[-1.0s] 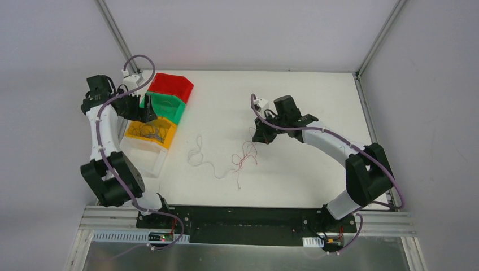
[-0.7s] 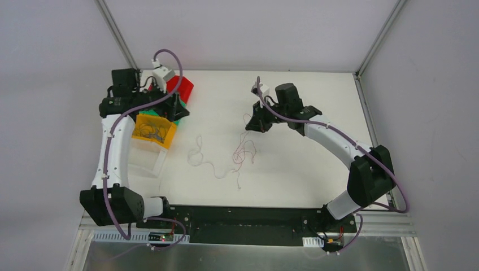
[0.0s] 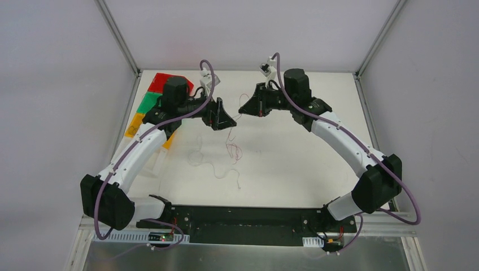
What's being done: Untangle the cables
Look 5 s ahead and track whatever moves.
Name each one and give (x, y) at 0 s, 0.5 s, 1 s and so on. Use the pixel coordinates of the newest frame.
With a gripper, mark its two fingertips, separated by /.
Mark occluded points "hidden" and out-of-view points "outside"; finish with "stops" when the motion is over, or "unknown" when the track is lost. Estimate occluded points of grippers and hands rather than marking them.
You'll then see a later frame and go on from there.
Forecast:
thin red cable: (235, 140) (232, 128) (190, 90) (171, 86) (168, 99) (165, 110) (165, 110) (165, 110) hidden (165, 110) (165, 110)
robot's left gripper: (228, 113)/(237, 122) (233, 118)/(234, 118) (187, 77)/(188, 77) (151, 74)/(152, 74) (151, 93)/(152, 93) (153, 107)/(153, 107) (153, 105)/(158, 110) (147, 94)/(157, 105) (191, 119)/(197, 136) (190, 148)/(202, 161) (200, 158)/(202, 161)
robot's right gripper: (239, 111)/(239, 111) (238, 105)/(239, 105) (251, 93)/(261, 92) (252, 95)/(263, 95) (253, 98)/(264, 99) (254, 103)/(265, 104) (254, 104)/(265, 105) (255, 104)/(267, 104) (272, 106)/(284, 107) (283, 117)/(294, 119) (285, 120)/(297, 122)

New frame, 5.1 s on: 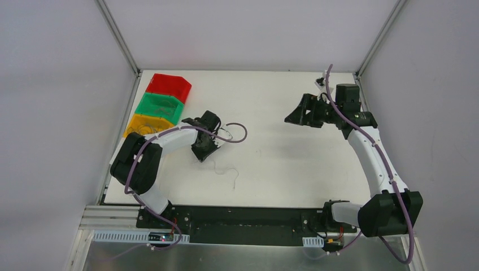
thin white cable: (218, 164) (180, 133) (145, 117) (124, 134) (110, 144) (109, 143) (111, 142) (127, 151) (139, 155) stops
robot's left gripper: (201, 159)/(202, 160) (188, 125)/(189, 125) (135, 114)/(136, 114) (111, 131)/(112, 131) (110, 145)/(111, 145) (105, 143)/(106, 143) (102, 139)/(103, 138) (127, 154)/(128, 154) (133, 154)/(136, 154) (121, 142)/(141, 142) (145, 92)/(167, 97)
robot's right gripper: (286, 120)/(297, 121) (285, 120)/(296, 121) (283, 117)/(293, 119) (282, 116)/(292, 118) (281, 113)/(291, 116) (281, 110)/(291, 113) (282, 111)/(291, 114) (282, 114)/(291, 116) (283, 115)/(292, 118) (283, 116)/(293, 118) (297, 111)/(313, 113)

